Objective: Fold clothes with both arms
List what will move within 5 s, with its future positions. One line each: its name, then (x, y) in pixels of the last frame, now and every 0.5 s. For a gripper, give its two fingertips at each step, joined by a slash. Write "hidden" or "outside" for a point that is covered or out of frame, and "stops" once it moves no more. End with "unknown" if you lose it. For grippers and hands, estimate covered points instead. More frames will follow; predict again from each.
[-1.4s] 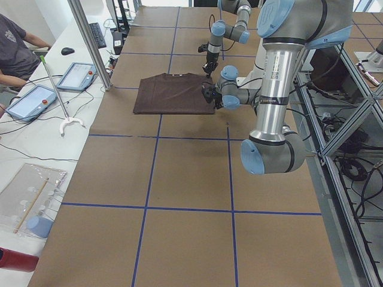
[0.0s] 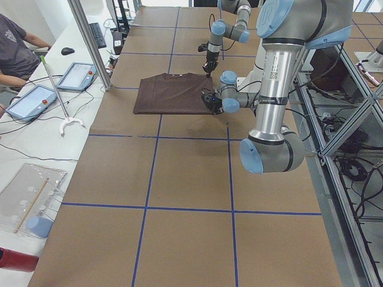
dark brown T-shirt: (175, 94) (179, 93) (183, 91) (185, 91) (181, 92) (177, 93) (175, 92) stops
robot's left gripper: (212, 113)/(211, 111) (212, 109)/(212, 109) (220, 92)/(220, 91) (215, 84)/(215, 83) (194, 86)/(194, 86) (170, 93)/(170, 92) (157, 98)/(157, 98) (142, 106)/(140, 96) (140, 110)/(142, 96) (110, 150)/(123, 137) (110, 181)/(123, 164)
robot's right gripper: (208, 77)/(209, 77) (209, 77)/(209, 77) (220, 70)/(220, 70) (212, 66)/(212, 66) (190, 67)/(191, 67) (174, 72)/(174, 72) (163, 74)/(163, 74) (146, 66)/(153, 63) (146, 56)/(154, 53) (156, 27)/(160, 22) (171, 5)/outside

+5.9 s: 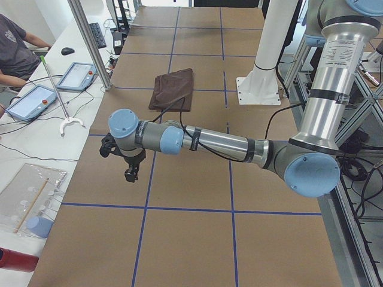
robot's left gripper: (135, 178)/(143, 158) (139, 182)/(147, 163) (136, 184)/(145, 165) (142, 186)/(150, 167) stops

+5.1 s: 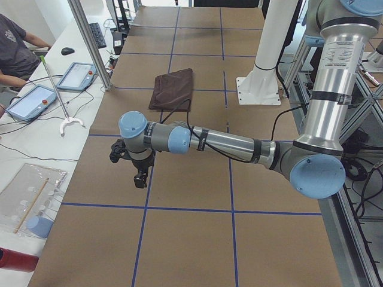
robot's left gripper: (144, 186)/(151, 167) (144, 186)/(151, 167) (144, 185)/(151, 166) (143, 185)/(151, 166) (143, 184)/(150, 165) (143, 184)/(150, 165) (143, 185)/(151, 166) (144, 186)/(151, 166) (144, 185)/(151, 166) (145, 188)/(152, 169) (146, 195)/(152, 175)

